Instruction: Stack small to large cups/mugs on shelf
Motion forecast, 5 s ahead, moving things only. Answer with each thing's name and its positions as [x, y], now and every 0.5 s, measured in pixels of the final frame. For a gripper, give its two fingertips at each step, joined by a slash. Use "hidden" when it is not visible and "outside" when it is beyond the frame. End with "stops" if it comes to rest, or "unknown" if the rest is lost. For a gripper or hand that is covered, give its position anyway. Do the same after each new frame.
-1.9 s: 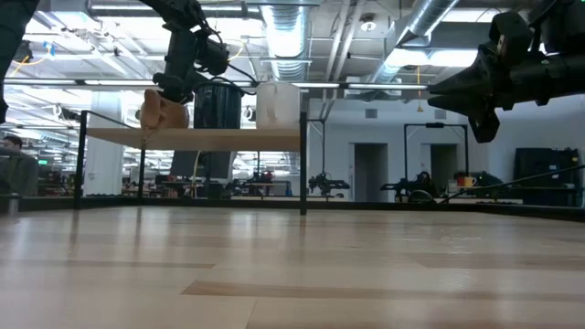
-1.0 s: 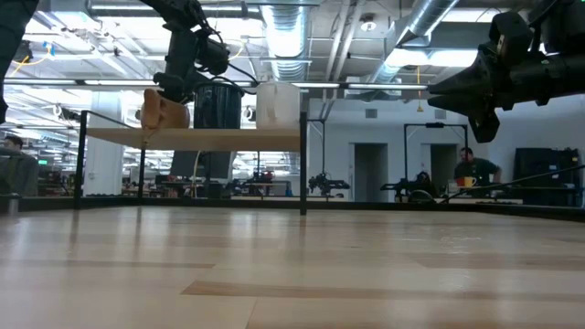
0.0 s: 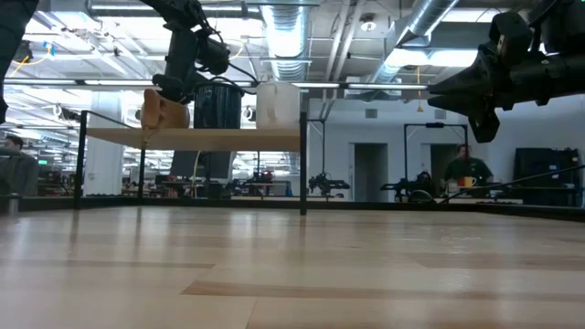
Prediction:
robot's left gripper: [170, 125]/[166, 125] [169, 125]/[164, 125] [177, 111]/[174, 110] [191, 64]/[192, 58] outside outside [153, 31]/[149, 12] [142, 60]/[141, 44] [143, 60]/[144, 44] [153, 67]/[155, 51] [156, 97]/[158, 84]
robot's right gripper: [430, 91]/[428, 102] [430, 91]/[428, 102] [430, 91]/[428, 102] [430, 91]/[428, 102] [430, 91]/[428, 102] [429, 89]/[428, 100] [435, 61]/[430, 72] [436, 53]/[430, 63] [439, 52]/[434, 62] [440, 56]/[434, 66] [441, 68]/[436, 77]

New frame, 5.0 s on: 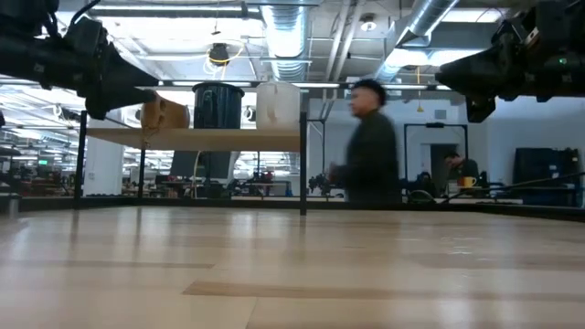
robot's right gripper: [441, 68]/[436, 77] [442, 66]/[436, 75] [445, 62]/[438, 72] [444, 78]/[438, 87] [459, 144]/[454, 151] [459, 149]/[454, 156] [459, 149]/[454, 156] [458, 139]/[453, 146] [450, 107]/[446, 113] [448, 102]/[445, 108] [448, 102]/[445, 109]

